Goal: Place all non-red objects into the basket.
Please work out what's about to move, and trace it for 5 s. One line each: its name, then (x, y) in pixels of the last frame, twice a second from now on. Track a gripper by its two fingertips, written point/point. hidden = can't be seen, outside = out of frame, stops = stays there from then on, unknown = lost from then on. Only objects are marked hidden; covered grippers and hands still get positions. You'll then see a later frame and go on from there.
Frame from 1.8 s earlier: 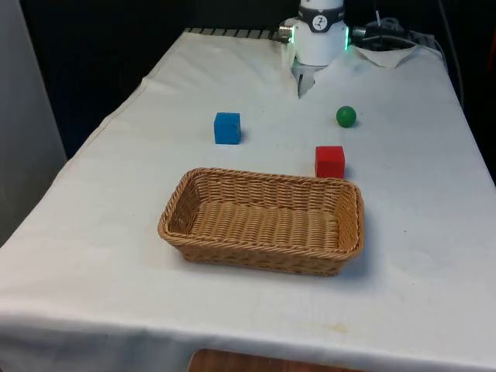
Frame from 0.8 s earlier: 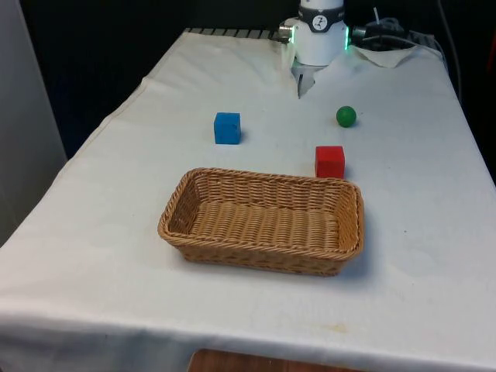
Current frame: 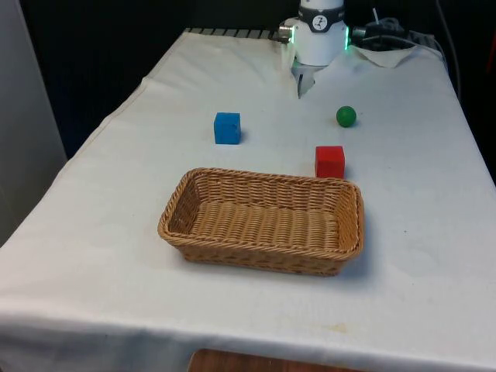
black two-finger gripper: outside (240, 11)/(290, 13) (235, 36)/(283, 38) (229, 60)/(277, 63) (222, 81)/(269, 84) (214, 96)/(260, 99) (209, 107)/(254, 110) (207, 115)/(251, 119) (205, 123)/(248, 127) (210, 131)/(241, 134) (211, 126)/(238, 129)

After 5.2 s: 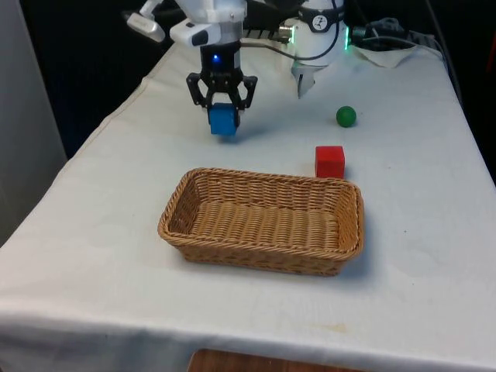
blue cube: (223, 119) (225, 106) (226, 99) (225, 94) (227, 97) (233, 122) (238, 149) (244, 176) (250, 202) (251, 212) (251, 212)
black two-finger gripper: (210, 123)/(238, 126) (210, 110)/(239, 113) (211, 105)/(241, 107) (210, 100)/(242, 102) (210, 104)/(244, 105) (215, 129)/(250, 130) (221, 156)/(256, 158) (226, 183)/(263, 185) (232, 206)/(270, 208) (228, 208)/(277, 211) (223, 197)/(282, 200)

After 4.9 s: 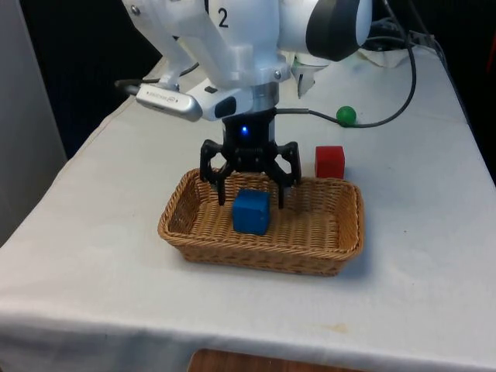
black two-finger gripper: (222, 204)/(281, 208) (229, 169)/(288, 170) (236, 134)/(296, 133) (243, 98)/(303, 95) (265, 72)/(325, 67) (281, 52)/(339, 47) (292, 44)/(349, 39) (303, 38)/(357, 34) (312, 40)/(364, 37) (317, 54)/(367, 50) (323, 68)/(370, 64)

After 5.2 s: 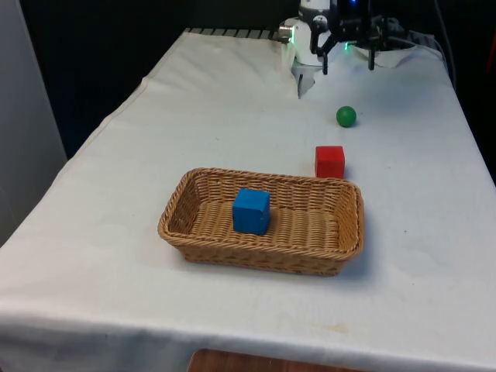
green ball: (346, 117) (346, 117) (346, 117) (346, 117) (346, 117) (348, 116) (352, 104) (356, 86) (361, 69) (358, 69) (351, 83)
black two-finger gripper: (325, 74)/(371, 69) (325, 87)/(370, 84) (324, 101)/(368, 98) (327, 111)/(366, 109) (331, 119)/(364, 117) (336, 121)/(361, 121) (339, 110)/(364, 110) (344, 93)/(369, 92) (348, 77)/(375, 75) (344, 77)/(372, 76) (336, 92)/(366, 91)

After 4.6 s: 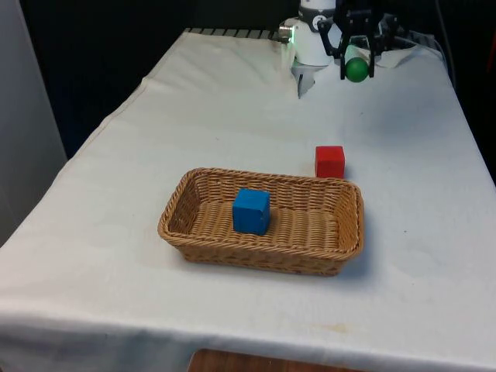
green ball: (357, 70) (350, 87) (343, 104) (332, 136) (320, 166) (311, 180) (301, 195) (295, 204) stops
black two-finger gripper: (343, 78)/(371, 77) (335, 96)/(365, 95) (327, 113)/(358, 112) (315, 144)/(347, 145) (304, 174)/(336, 175) (297, 185)/(340, 187) (289, 197)/(345, 200) (283, 191)/(345, 194) (280, 159)/(341, 160) (281, 123)/(340, 122) (285, 106)/(344, 104)

